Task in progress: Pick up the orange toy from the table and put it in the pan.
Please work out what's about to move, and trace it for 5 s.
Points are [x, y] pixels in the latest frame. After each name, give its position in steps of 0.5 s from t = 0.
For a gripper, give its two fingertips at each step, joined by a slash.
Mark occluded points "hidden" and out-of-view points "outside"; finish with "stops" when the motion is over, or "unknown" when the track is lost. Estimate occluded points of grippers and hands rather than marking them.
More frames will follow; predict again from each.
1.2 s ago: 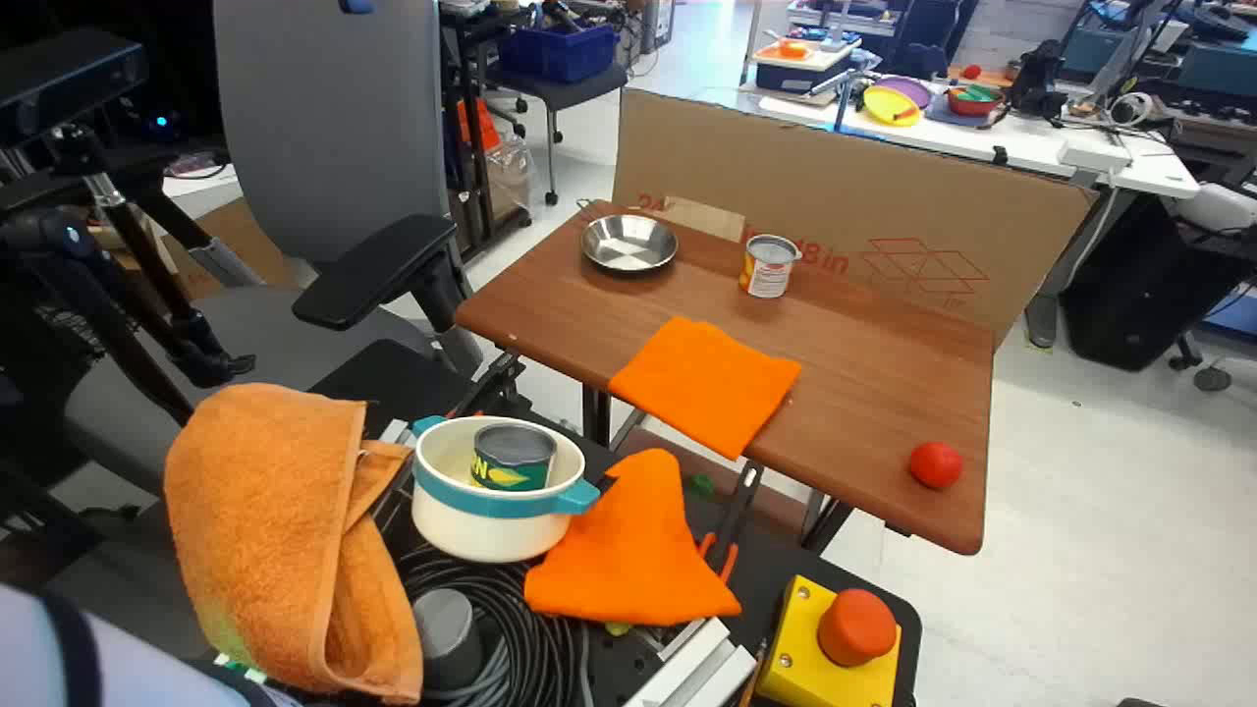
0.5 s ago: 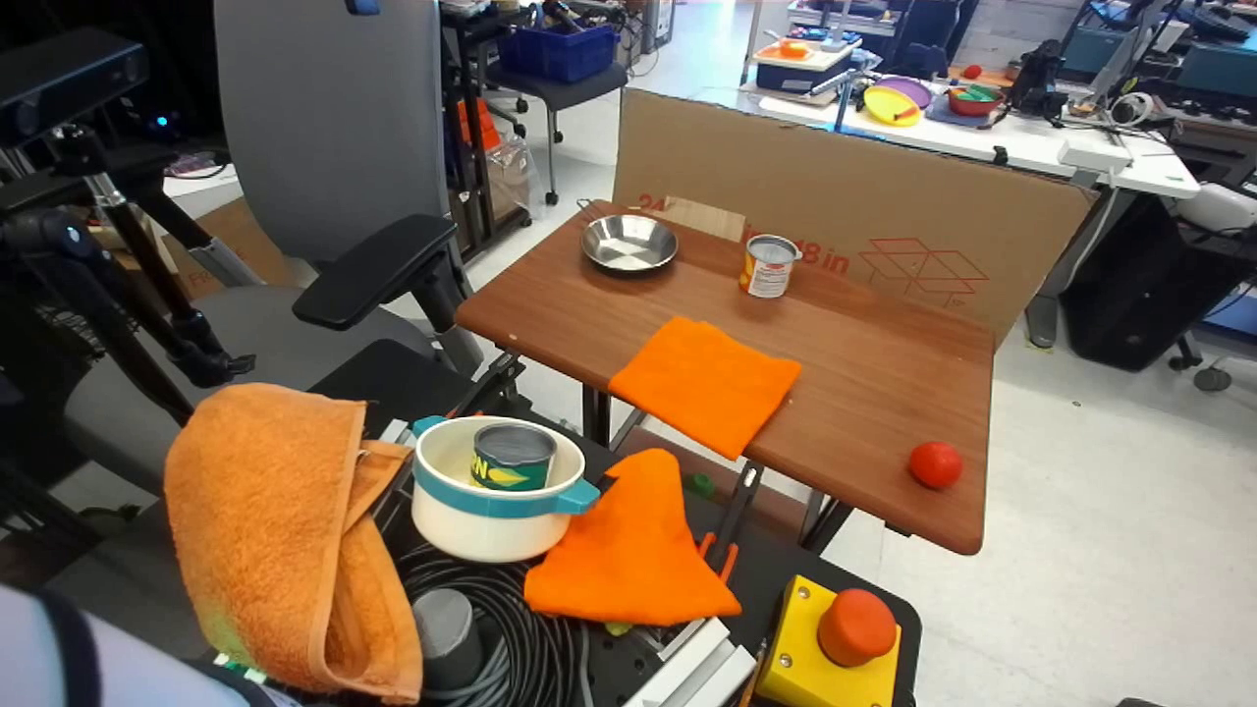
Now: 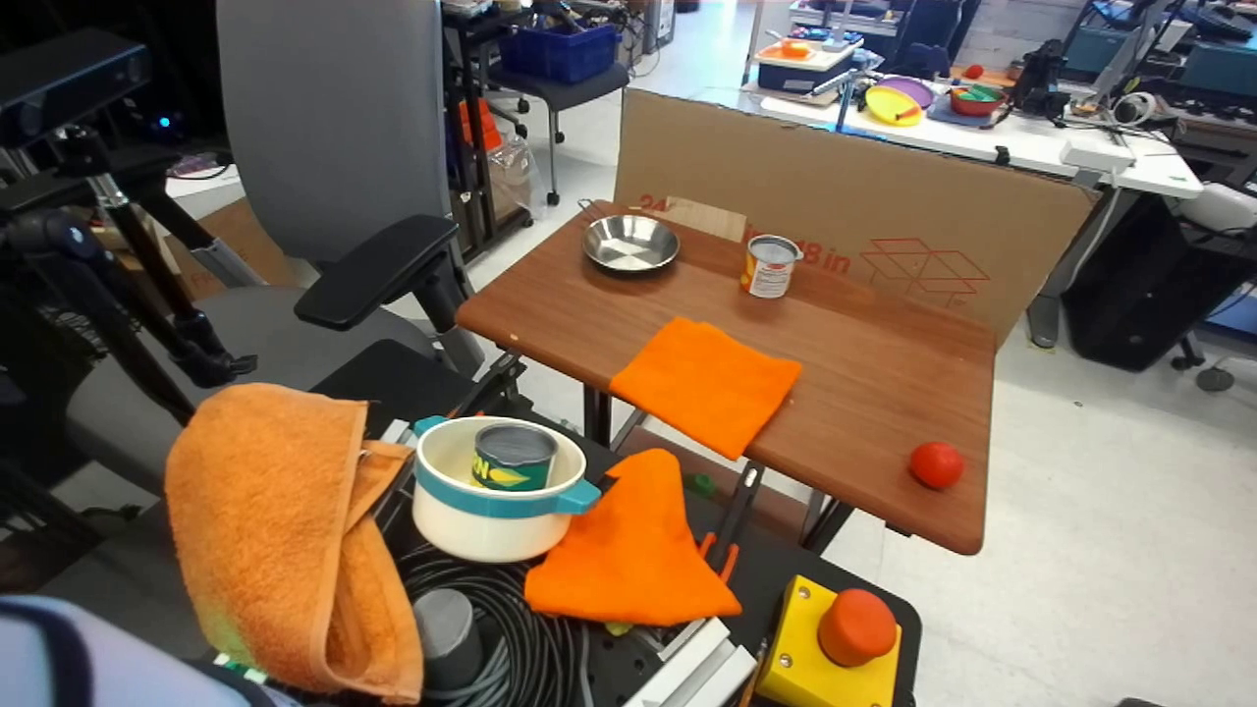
red-orange toy ball: [935, 465] [935, 465] [935, 465] [935, 465] [935, 465] [932, 463] [929, 462] [851, 328] [719, 199] [641, 186] [628, 214]
gripper: [695, 11]/[565, 13] [1068, 114]/[880, 87] outside/[1055, 249] [1130, 389]/[992, 318] [1013, 438]/[912, 377] [981, 483]/[888, 426] [949, 488]/[897, 458] [885, 370]/[844, 351] [727, 195]/[692, 182] [637, 197]/[606, 188] [650, 240]/[622, 232]

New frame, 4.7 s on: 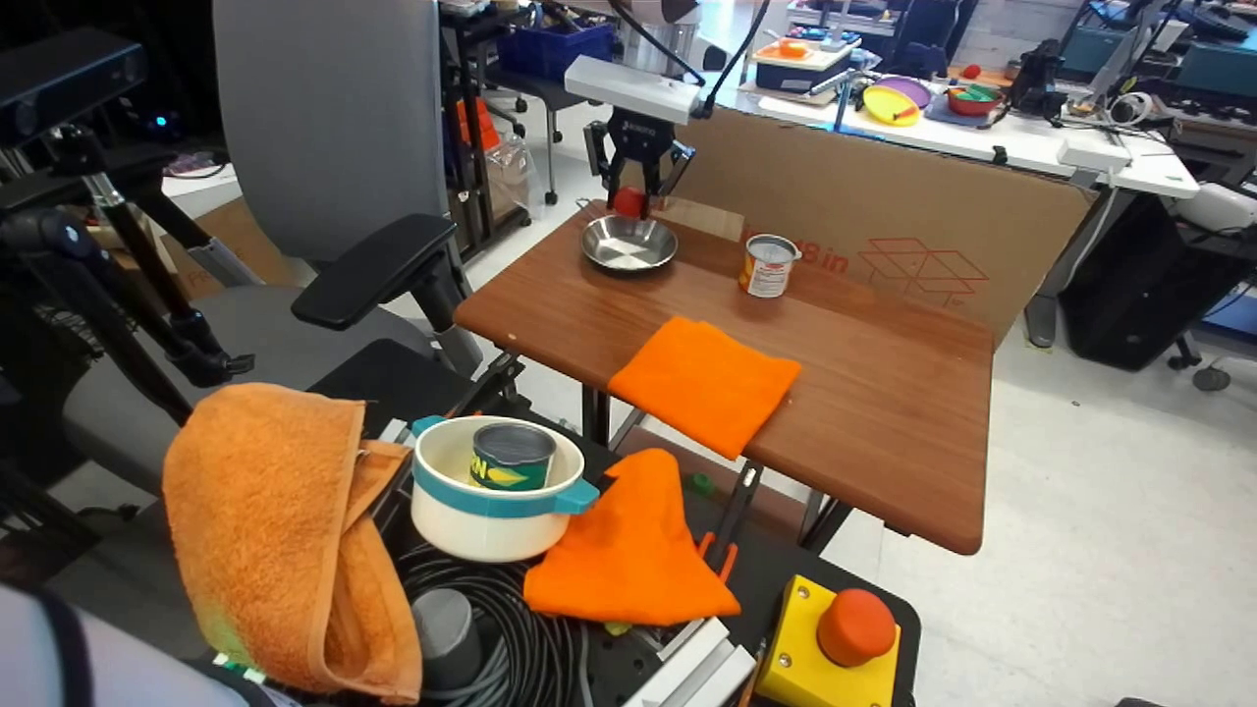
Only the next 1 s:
red-orange toy ball: [628, 204] [628, 222] [628, 239]
gripper: [644, 218]/[615, 210] [645, 251]/[618, 243] [647, 238]/[595, 223]

